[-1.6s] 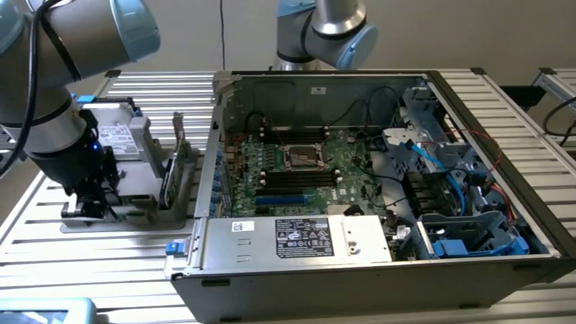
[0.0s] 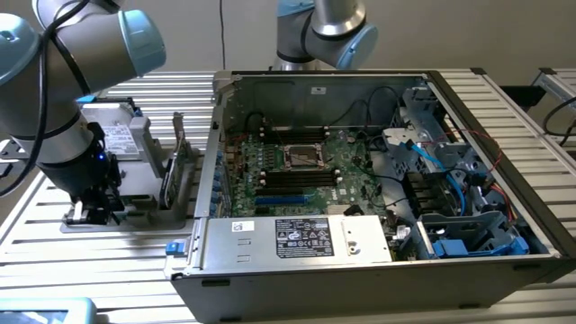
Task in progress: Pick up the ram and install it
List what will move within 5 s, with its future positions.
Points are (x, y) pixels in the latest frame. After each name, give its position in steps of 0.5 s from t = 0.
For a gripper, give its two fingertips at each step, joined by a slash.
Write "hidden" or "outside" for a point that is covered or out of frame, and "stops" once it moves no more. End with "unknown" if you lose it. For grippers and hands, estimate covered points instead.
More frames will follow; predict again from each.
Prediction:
green RAM stick: (106, 217) (106, 217) (106, 217) (106, 217) (106, 215) (104, 212) (97, 204) (89, 196) (82, 187) (77, 178) (74, 168)
gripper: (117, 212)/(112, 225) (116, 211)/(111, 224) (116, 210)/(111, 224) (115, 213)/(112, 222) (114, 217)/(114, 218) (109, 210)/(108, 212) (103, 202)/(103, 204) (97, 194)/(96, 196) (90, 185)/(89, 187) (86, 176)/(85, 178) (87, 166)/(86, 168)

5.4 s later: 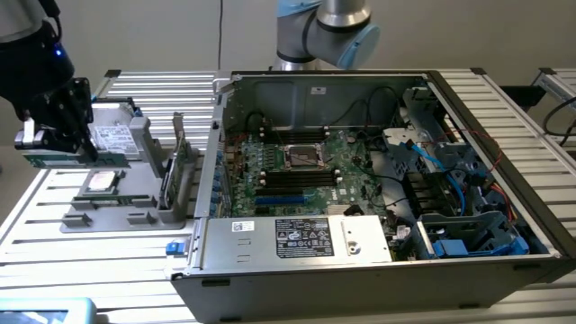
green RAM stick: (76, 160) (81, 150) (90, 140) (101, 131) (119, 130) (137, 129) (155, 128) (174, 127) (192, 126) (212, 125) (231, 124)
gripper: (90, 158)/(89, 160) (96, 147)/(95, 149) (105, 135)/(104, 137) (119, 128)/(118, 130) (136, 126)/(136, 128) (155, 125)/(154, 127) (174, 124)/(173, 126) (192, 124)/(192, 126) (211, 123)/(211, 125) (230, 123)/(229, 125) (248, 122)/(248, 124)

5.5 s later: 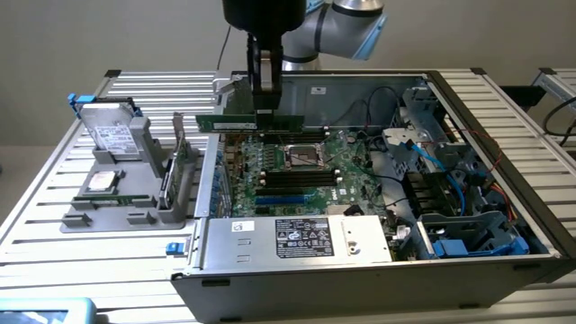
green RAM stick: (250, 123) (266, 120) (279, 117) (288, 113) (291, 107) (298, 102) (301, 97) stops
gripper: (266, 120)/(266, 122) (281, 117)/(282, 119) (296, 114)/(297, 115) (302, 109)/(302, 111) (304, 103)/(305, 104) (310, 98)/(311, 99) (314, 93)/(314, 94) stops

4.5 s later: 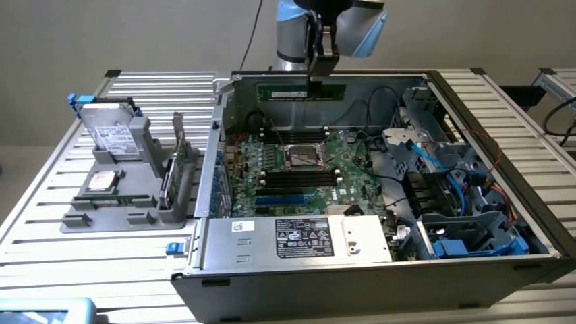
green RAM stick: (301, 93) (301, 95) (301, 98) (301, 102) (301, 106) (301, 110) (301, 114) (301, 118) (301, 122) (301, 125) (301, 128)
gripper: (312, 90)/(313, 91) (312, 92)/(312, 94) (312, 95)/(312, 97) (311, 100)/(312, 101) (312, 104)/(312, 105) (311, 108)/(312, 109) (311, 112)/(311, 113) (312, 116)/(312, 118) (312, 120)/(312, 121) (312, 122)/(312, 124) (312, 125)/(312, 127)

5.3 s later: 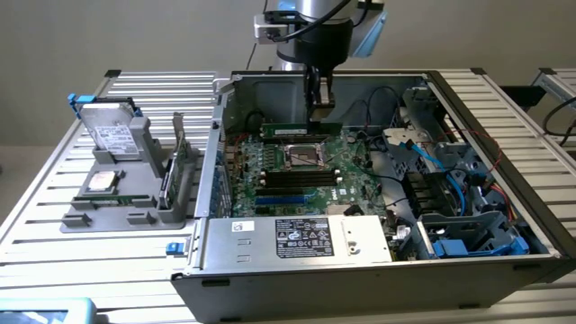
green RAM stick: (301, 131) (302, 134) (302, 137) (302, 138) (302, 140) (302, 142) (302, 143) (302, 145) (302, 147) stops
gripper: (312, 128)/(312, 129) (311, 132)/(312, 133) (312, 135)/(312, 136) (312, 137)/(312, 139) (312, 139)/(313, 140) (312, 140)/(313, 141) (312, 141)/(312, 142) (312, 143)/(312, 144) (312, 145)/(312, 146) stops

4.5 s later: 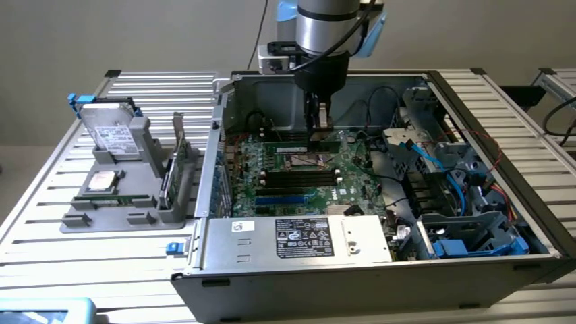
green RAM stick: (302, 148) (302, 150) (302, 153) (302, 156) (302, 159) (302, 161) (302, 162) (302, 164) stops
gripper: (311, 146)/(312, 147) (311, 149)/(312, 150) (311, 152)/(311, 153) (311, 154)/(312, 156) (311, 157)/(311, 159) (311, 160)/(311, 161) (311, 161)/(311, 162) (311, 162)/(311, 163) stops

